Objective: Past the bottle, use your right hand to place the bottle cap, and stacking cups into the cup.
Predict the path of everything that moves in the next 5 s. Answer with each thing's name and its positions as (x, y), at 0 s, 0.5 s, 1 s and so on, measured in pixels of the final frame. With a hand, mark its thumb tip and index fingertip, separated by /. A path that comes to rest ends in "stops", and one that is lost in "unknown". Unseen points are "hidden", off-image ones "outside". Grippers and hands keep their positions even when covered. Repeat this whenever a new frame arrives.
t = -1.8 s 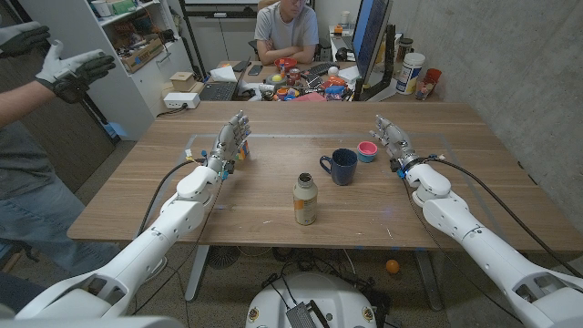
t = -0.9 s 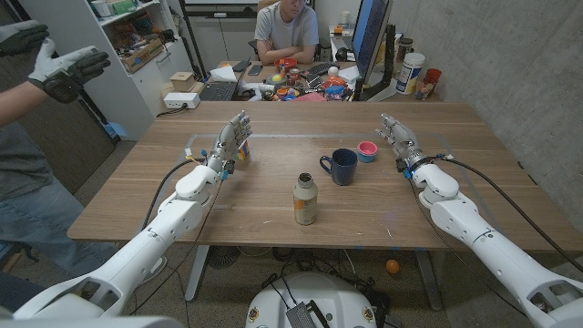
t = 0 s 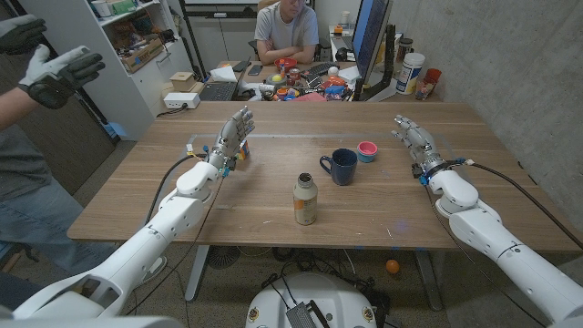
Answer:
white baseball: (333, 71) (333, 71) (333, 71) (333, 71) (305, 40) (240, 42) (222, 42) hidden hidden (291, 36) (290, 24)
right robot hand: (393, 132)/(395, 118) (402, 133)/(402, 122) (411, 135)/(409, 126) (416, 133)/(418, 124) (421, 138)/(426, 127) (423, 147)/(429, 134) (426, 155)/(431, 138) (431, 164)/(435, 145) (433, 170)/(439, 152) (434, 172)/(442, 155) (432, 175)/(442, 159)
gloved human hand on the right: (42, 46)/(87, 48) (38, 51)/(81, 50) (34, 54)/(75, 51) (31, 61)/(69, 53) (22, 73)/(64, 60) (19, 81)/(61, 65) (20, 86)/(65, 74) (30, 91)/(79, 83) (37, 97)/(86, 89) (40, 101)/(87, 92) (45, 106)/(92, 97)
bare human hand on the left: outside outside (314, 44)/(318, 52) (326, 65)/(333, 67) (301, 35)/(308, 41) (240, 36)/(238, 43) (222, 37)/(220, 44) outside (282, 35)/(287, 37) (287, 32)/(293, 34) (283, 26)/(283, 24)
bare human hand on the right: (271, 46)/(268, 41) (273, 44)/(270, 39) outside outside outside (297, 59)/(292, 62) (297, 59)/(292, 62) (286, 26)/(280, 23) (284, 31)/(278, 31) (291, 33)/(284, 35) (293, 23)/(289, 21)

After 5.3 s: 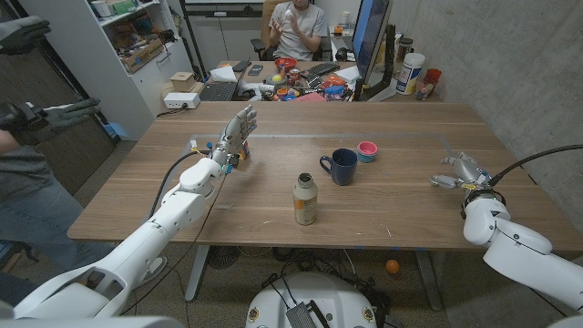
silver bottle cap: (435, 180) (435, 180) (435, 180) (435, 180) (435, 180) (435, 180) (435, 180) (436, 177) (437, 169) (436, 160) (428, 151)
right robot hand: (431, 178)/(441, 161) (431, 179)/(441, 164) (430, 183)/(438, 168) (429, 185)/(438, 170) (430, 186)/(438, 174) (430, 185)/(439, 176) (430, 184)/(439, 175) (432, 181)/(441, 171) (433, 173)/(441, 164) (432, 164)/(439, 155) (424, 155)/(431, 146)
gloved human hand on the right: (49, 108)/(96, 100) (54, 113)/(100, 106) (61, 116)/(105, 109) (66, 120)/(110, 114) (71, 122)/(115, 118) (71, 120)/(116, 117) (66, 116)/(112, 112) (58, 108)/(105, 103) (45, 96)/(94, 90) (28, 82)/(78, 74) (16, 69)/(63, 60)
bare human hand on the left: (280, 22)/(275, 17) (288, 19)/(283, 14) (279, 21)/(274, 16) (282, 18)/(283, 14) stops

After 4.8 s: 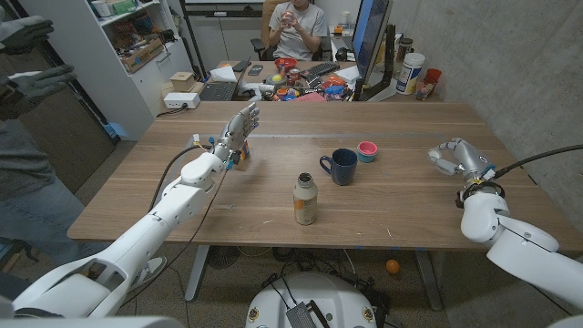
silver bottle cap: (435, 155) (419, 146) (403, 138) (384, 138) (369, 138) (358, 139) (347, 140) (343, 146) (342, 151) stops
right robot hand: (430, 159)/(437, 149) (415, 150)/(422, 140) (398, 142)/(405, 131) (381, 142)/(386, 132) (366, 143)/(370, 132) (355, 144)/(359, 133) (344, 145)/(347, 134) (341, 150)/(344, 139) (340, 156)/(343, 144) (342, 160)/(343, 147) (343, 161)/(343, 146)
gloved human hand on the left: (0, 6)/(43, 16) (0, 6)/(41, 15) (0, 5)/(40, 14) (0, 5)/(40, 13) (0, 4)/(39, 12) (0, 4)/(37, 12) (0, 4)/(36, 11) (0, 3)/(32, 9) stops
gloved human hand on the right: (20, 75)/(70, 67) (9, 60)/(52, 51) (2, 49)/(40, 38) (1, 43)/(34, 35) (0, 41)/(32, 35) (1, 46)/(36, 39) (3, 51)/(39, 42) (13, 60)/(48, 52) (21, 66)/(55, 60) stops

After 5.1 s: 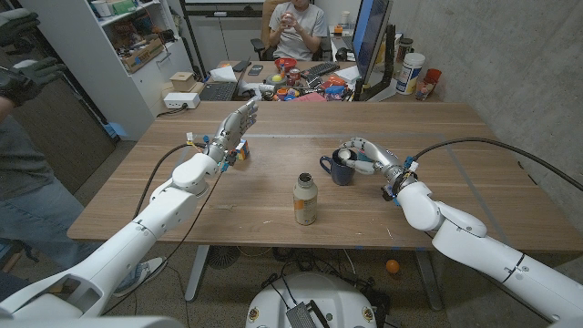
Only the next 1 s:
gloved human hand on the right: (22, 64)/(55, 59) (16, 62)/(48, 56) (13, 49)/(40, 47)

